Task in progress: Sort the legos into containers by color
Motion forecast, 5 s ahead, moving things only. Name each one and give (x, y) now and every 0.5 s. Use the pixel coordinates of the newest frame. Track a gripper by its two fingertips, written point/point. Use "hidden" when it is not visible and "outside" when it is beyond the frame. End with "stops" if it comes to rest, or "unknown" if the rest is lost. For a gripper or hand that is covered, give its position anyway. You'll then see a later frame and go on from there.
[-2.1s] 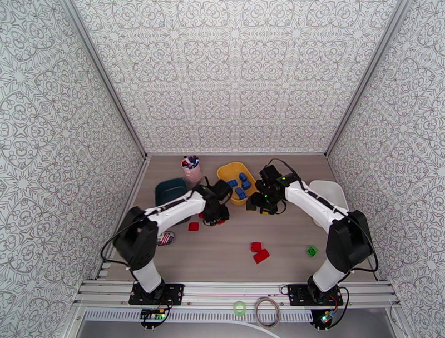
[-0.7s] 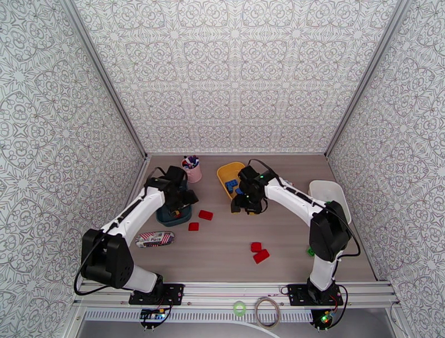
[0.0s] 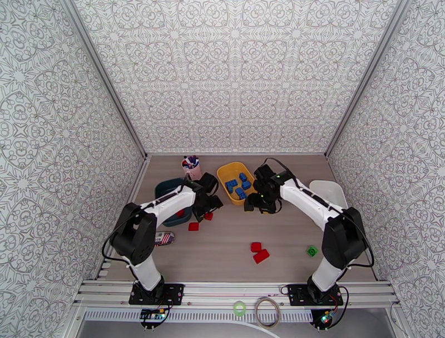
rectangular red lego brick: (206, 215) (206, 215) (207, 214) (209, 212) (211, 210) (202, 206) (191, 200) hidden hidden hidden (183, 200)
left gripper: (199, 220)/(215, 210) (202, 220)/(214, 211) (200, 218)/(213, 209) (202, 215)/(214, 209) (205, 213)/(216, 208) (196, 208)/(207, 203) (185, 204)/(196, 198) (183, 206)/(195, 201) (187, 213)/(202, 210) (209, 223)/(225, 223) (239, 243)/(252, 250)
right gripper: (249, 211)/(265, 213) (252, 211)/(268, 214) (248, 209)/(264, 212) (248, 208)/(264, 212) (248, 207)/(264, 211) (236, 206)/(251, 209) (220, 204)/(235, 207) (222, 208)/(237, 210) (235, 215)/(251, 217) (257, 221)/(275, 226) (271, 219)/(287, 228)

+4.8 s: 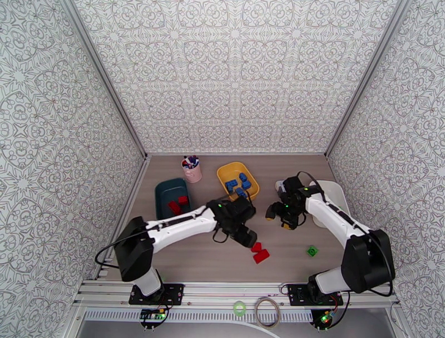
square red lego brick: (256, 247) (256, 247) hidden hidden (252, 243) hidden (196, 200) (177, 211) (165, 217) hidden (168, 214)
left gripper: (235, 238)/(249, 244) (245, 250)/(256, 258) (248, 247)/(257, 254) (250, 244)/(259, 250) (248, 241)/(256, 246) (232, 225)/(241, 229) (189, 202)/(198, 201) (170, 206)/(181, 201) (175, 212)/(189, 208) (218, 225)/(234, 230) (250, 253)/(262, 263)
right gripper: (269, 219)/(286, 227) (273, 219)/(290, 229) (276, 219)/(293, 230) (278, 220)/(296, 230) (279, 219)/(296, 230) (273, 215)/(289, 226) (232, 207)/(248, 211) (228, 216)/(244, 218) (239, 220)/(255, 223) (269, 217)/(285, 227) (286, 220)/(302, 234)

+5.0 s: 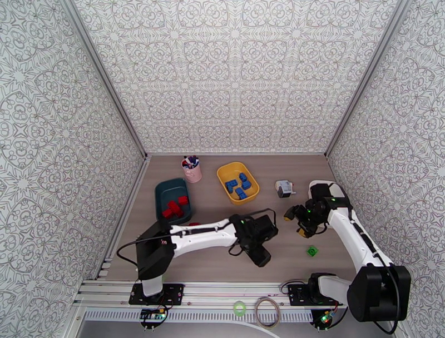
left gripper: (250, 253)/(262, 263) (253, 255)/(262, 263) (252, 249)/(259, 255) (235, 227)/(242, 230) (206, 209)/(215, 209) (182, 208)/(194, 203) (166, 210)/(181, 201) (179, 222)/(195, 214) (187, 229)/(204, 223) (193, 229)/(211, 225) (199, 228)/(217, 226)
right gripper: (286, 220)/(302, 234) (289, 221)/(304, 235) (289, 219)/(304, 235) (271, 214)/(285, 227) (240, 211)/(255, 218) (224, 214)/(240, 216) (214, 217)/(230, 215) (224, 216)/(239, 214) (229, 217)/(245, 216) (234, 217)/(250, 216) (234, 216)/(250, 216)

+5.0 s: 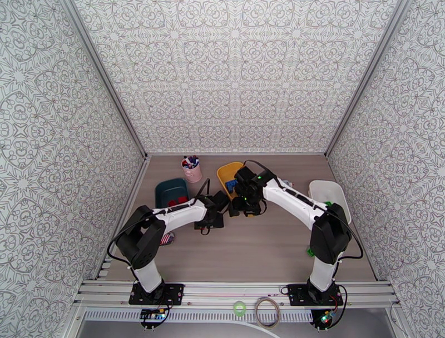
flat square red lego: hidden hidden (218, 226) (218, 226) (218, 227) hidden hidden hidden (181, 202) (185, 207) (185, 208)
left gripper: (199, 228)/(217, 226) (191, 221)/(210, 217) (178, 219)/(196, 209) (149, 230)/(167, 208) (147, 231)/(164, 208) (147, 231)/(164, 208) (147, 230)/(163, 207) (146, 228)/(162, 205) (144, 224)/(160, 200) (144, 224)/(161, 200) (151, 202)/(172, 184)
right gripper: (234, 216)/(250, 216) (235, 212)/(250, 211) (230, 211)/(246, 209) (211, 222)/(227, 216) (208, 230)/(224, 223) (210, 230)/(224, 224) (211, 231)/(224, 226) (202, 223)/(214, 219) (177, 200)/(188, 200) (179, 200)/(194, 202) (218, 184)/(234, 182)

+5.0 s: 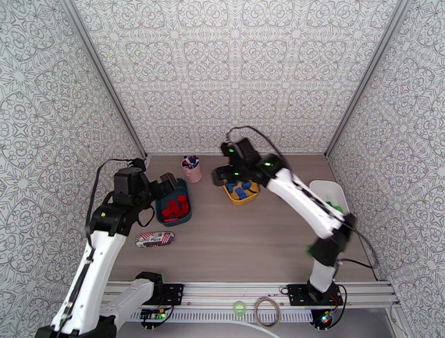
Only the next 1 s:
left gripper: (151, 202)/(172, 184) (138, 185)/(159, 177) (139, 202)/(164, 195)
right gripper: (218, 184)/(234, 182) (271, 181)/(291, 181) (285, 193)/(309, 193)

